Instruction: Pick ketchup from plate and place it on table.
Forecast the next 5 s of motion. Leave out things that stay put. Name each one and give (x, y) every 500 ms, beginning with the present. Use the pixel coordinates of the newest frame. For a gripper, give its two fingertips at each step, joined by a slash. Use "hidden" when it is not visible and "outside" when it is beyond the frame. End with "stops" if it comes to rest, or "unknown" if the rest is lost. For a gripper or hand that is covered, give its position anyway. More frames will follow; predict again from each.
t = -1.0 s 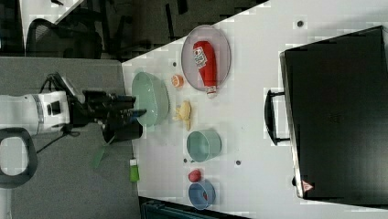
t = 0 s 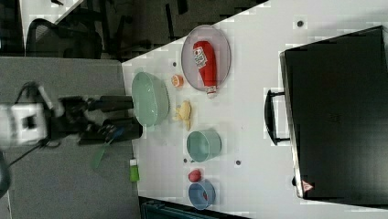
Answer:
red ketchup bottle: (206, 66) (206, 66) (206, 66) (206, 65) (206, 63) (206, 61) (191, 62) (171, 63) (159, 83) (173, 102) (211, 118)
black two-finger gripper: (124, 129)/(113, 104) (175, 108)/(161, 92) (202, 85)/(187, 81) (208, 76)/(194, 76) (213, 73)/(199, 73) (218, 69)/(205, 70) (204, 69)/(192, 70) (184, 72)/(172, 73) (171, 94)/(159, 94) (184, 114)/(172, 113) (221, 130)/(208, 127)

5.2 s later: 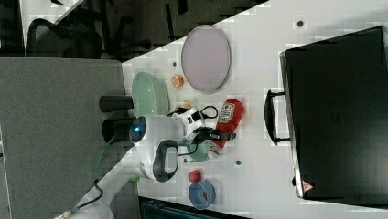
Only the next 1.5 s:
black two-finger gripper: (235, 136)/(222, 132) (195, 138)/(183, 128) (156, 140)/(143, 124) (121, 142)/(109, 120)

